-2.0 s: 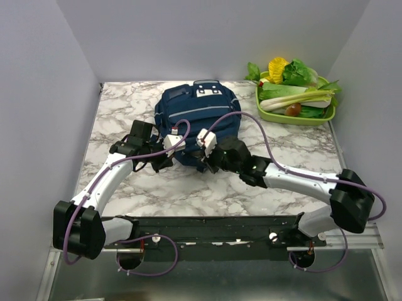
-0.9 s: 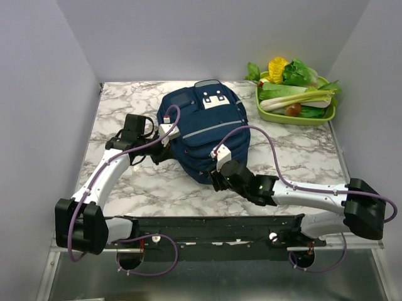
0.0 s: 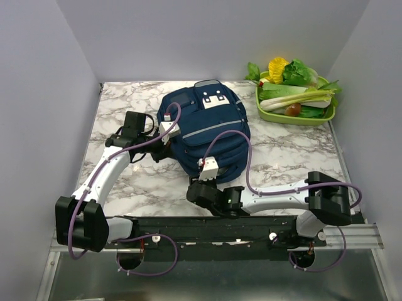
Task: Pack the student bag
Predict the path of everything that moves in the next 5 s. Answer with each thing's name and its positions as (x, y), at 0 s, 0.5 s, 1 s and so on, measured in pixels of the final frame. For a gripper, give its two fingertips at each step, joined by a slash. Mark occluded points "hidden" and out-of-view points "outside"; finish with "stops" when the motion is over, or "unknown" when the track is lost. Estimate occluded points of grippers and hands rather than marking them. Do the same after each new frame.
robot's left gripper: (174, 153)/(174, 153) (174, 153)/(174, 153) (174, 155)/(174, 155) (174, 158)/(174, 158) (189, 179)/(189, 179) (189, 179)/(189, 179) (191, 174)/(191, 174) (194, 176)/(194, 176) (192, 174)/(192, 174) (186, 167)/(186, 167) (205, 158)/(203, 164)
robot's right gripper: (190, 186)/(201, 184) (190, 177)/(198, 177) (196, 177)/(198, 177) (208, 179)/(208, 179) (216, 182)/(216, 182) (198, 181)/(204, 181) (197, 178)/(203, 177) (199, 178)/(206, 177) (193, 171)/(200, 171) (206, 171)/(206, 171) (217, 176)/(217, 176)

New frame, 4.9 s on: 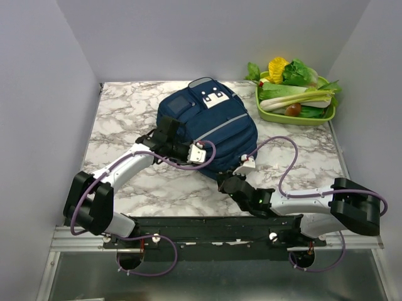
robot's left gripper: (202, 157)/(201, 163) (211, 162)/(207, 173) (214, 165)/(214, 165) (213, 166)/(213, 166) (203, 170)/(203, 170) (205, 166)/(205, 166) (209, 164)/(209, 164) (209, 164)/(209, 164) (209, 164)/(209, 164) (211, 166)/(211, 166) (207, 168)/(207, 168)
robot's right gripper: (217, 176)/(217, 176) (220, 178)/(220, 178) (219, 178)/(219, 178) (232, 173)/(232, 173) (243, 170)/(243, 170) (222, 181)/(231, 180) (223, 177)/(233, 176) (222, 177)/(229, 176) (224, 173)/(225, 173) (229, 176)/(229, 176) (241, 172)/(241, 172)

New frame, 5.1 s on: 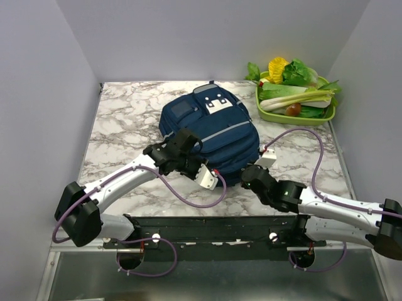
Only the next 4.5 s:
navy blue backpack: (210, 133) (202, 139) (192, 140) (183, 141) (179, 141) (179, 141) (181, 143) (186, 149) (192, 153) (199, 153)
robot's left gripper: (203, 170)/(203, 170) (174, 168)/(174, 168) (149, 170)/(149, 170) (146, 168)/(146, 169) (182, 152)/(182, 167) (207, 134)/(209, 148) (208, 143)/(208, 143) (212, 161)/(212, 161) (229, 136)/(228, 160) (205, 101)/(215, 122)
robot's right gripper: (243, 172)/(243, 172) (240, 169)/(240, 169) (231, 156)/(231, 156) (226, 150)/(226, 150) (226, 152)/(226, 152) (226, 153)/(226, 153) (226, 152)/(226, 152) (232, 154)/(232, 154) (241, 156)/(241, 156) (249, 145)/(262, 146)

